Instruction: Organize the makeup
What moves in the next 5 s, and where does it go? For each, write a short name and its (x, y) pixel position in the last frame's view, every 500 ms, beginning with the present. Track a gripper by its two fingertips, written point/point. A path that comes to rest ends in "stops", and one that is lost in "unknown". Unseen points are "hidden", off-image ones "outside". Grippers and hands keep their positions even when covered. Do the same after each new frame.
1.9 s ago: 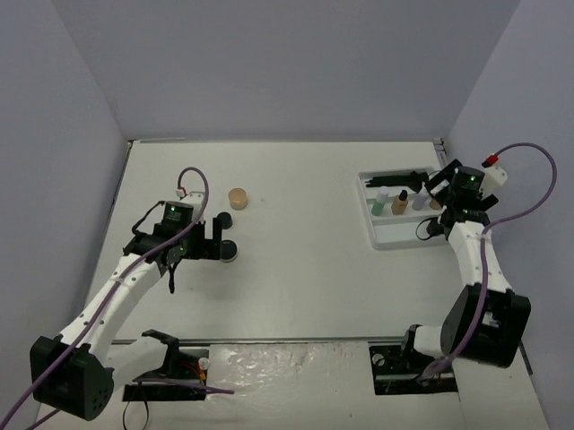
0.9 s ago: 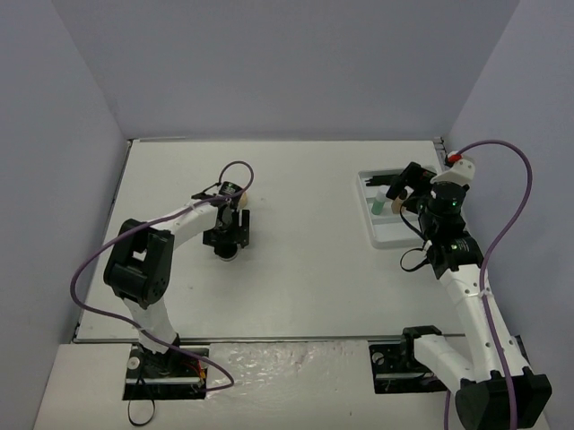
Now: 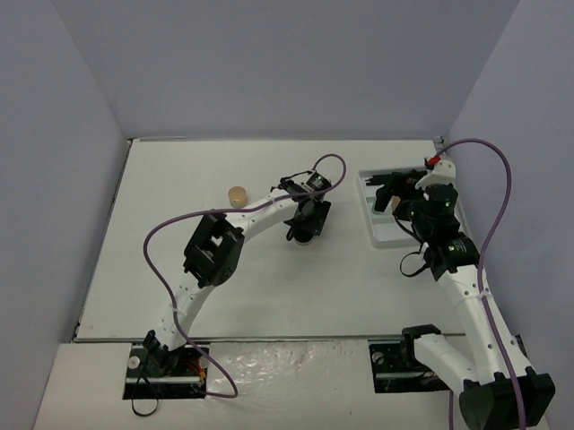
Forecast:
wide black-lidded jar: (303, 235) (303, 235) (303, 235) (303, 235) (303, 235) hidden hidden hidden hidden (422, 226) (422, 226)
left gripper: (312, 201)/(328, 203) (289, 183)/(307, 184) (199, 195)/(222, 193) (143, 214)/(168, 210) (148, 214)/(173, 211) (149, 214)/(174, 210) (150, 211)/(175, 207) (151, 210)/(176, 206) (151, 210)/(176, 206) (157, 208)/(181, 205) (184, 196)/(203, 193)
right gripper: (378, 209)/(397, 216) (348, 221)/(367, 221) (313, 236)/(332, 231) (293, 244)/(312, 237) (297, 243)/(312, 238) (314, 236)/(329, 234) (365, 222)/(378, 229) (394, 216)/(405, 226) (402, 215)/(413, 226) (407, 211)/(419, 222) (403, 199)/(416, 212)

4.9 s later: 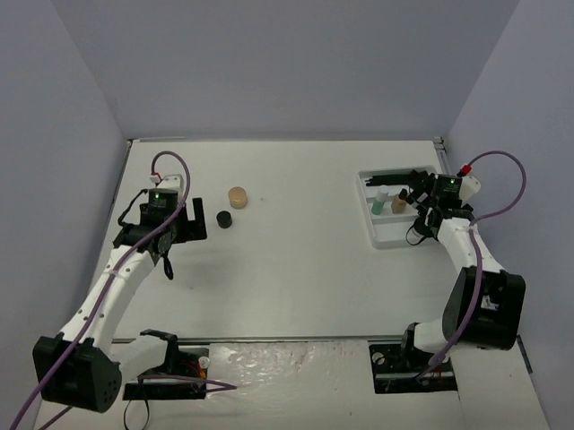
small black jar: (224, 219) (224, 219) (233, 221) (254, 223) (315, 249) (315, 249) (315, 249) (315, 249) (315, 249) hidden hidden
left gripper: (178, 202)/(197, 199) (209, 173)/(227, 171) (227, 183)/(241, 182) (258, 192)/(269, 192) (328, 222)/(338, 226) (328, 225)/(343, 232) (265, 185)/(283, 187) (163, 196)/(187, 191) (153, 206)/(177, 201) stops
right gripper: (407, 199)/(419, 211) (387, 201)/(404, 212) (383, 209)/(401, 219) (379, 216)/(397, 225) (374, 219)/(393, 226) (371, 222)/(390, 228) (348, 230)/(368, 230) (309, 262)/(326, 256) (303, 264)/(320, 257) (306, 261)/(320, 256) (346, 229)/(357, 231)

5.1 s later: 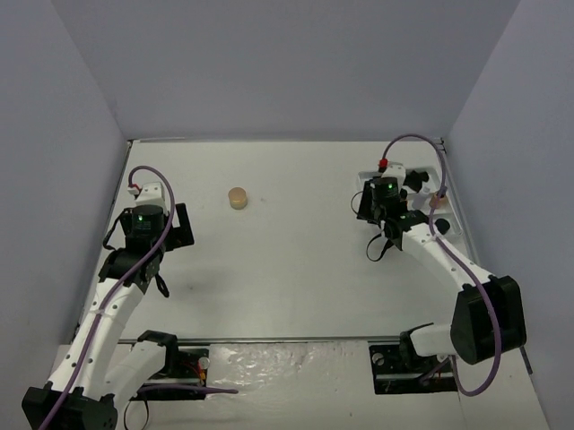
round beige powder jar: (238, 198) (238, 198) (238, 198) (238, 198) (238, 198) (239, 198) (240, 199) (260, 212) (314, 252) stops
left gripper: (157, 207)/(181, 203) (158, 206)/(182, 202) (158, 206)/(182, 203) (163, 207)/(187, 204) (186, 187)/(206, 184) (210, 172)/(227, 170) (231, 168)/(246, 167) (263, 179)/(277, 182) (326, 222)/(340, 228) (325, 225)/(341, 233) (267, 208)/(287, 211)
right gripper: (361, 218)/(371, 222) (378, 223)/(387, 229) (385, 224)/(395, 230) (386, 221)/(398, 230) (387, 211)/(401, 221) (386, 212)/(402, 222) (384, 221)/(401, 230) (382, 224)/(400, 233) (378, 225)/(397, 233) (374, 227)/(393, 234) (347, 242)/(366, 242)

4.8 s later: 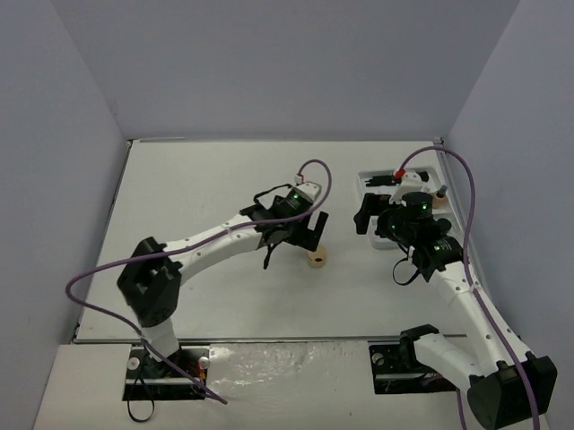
round beige powder jar: (316, 256) (316, 256) (316, 256) (316, 255) (347, 239) (385, 222) (387, 230) stops
left gripper: (308, 208)/(325, 213) (207, 209)/(230, 208) (143, 209)/(169, 205) (150, 209)/(175, 205) (150, 209)/(175, 205) (150, 209)/(175, 205) (152, 209)/(177, 205) (160, 209)/(186, 207) (164, 210)/(190, 208) (155, 208)/(182, 204) (153, 206)/(180, 201)
right gripper: (361, 233)/(380, 236) (327, 254)/(345, 251) (307, 267)/(323, 260) (310, 264)/(325, 259) (339, 245)/(353, 244) (374, 222)/(388, 229) (374, 221)/(388, 230) (378, 218)/(395, 227) (400, 232)/(419, 243) (412, 260)/(432, 271) (418, 273)/(440, 284)

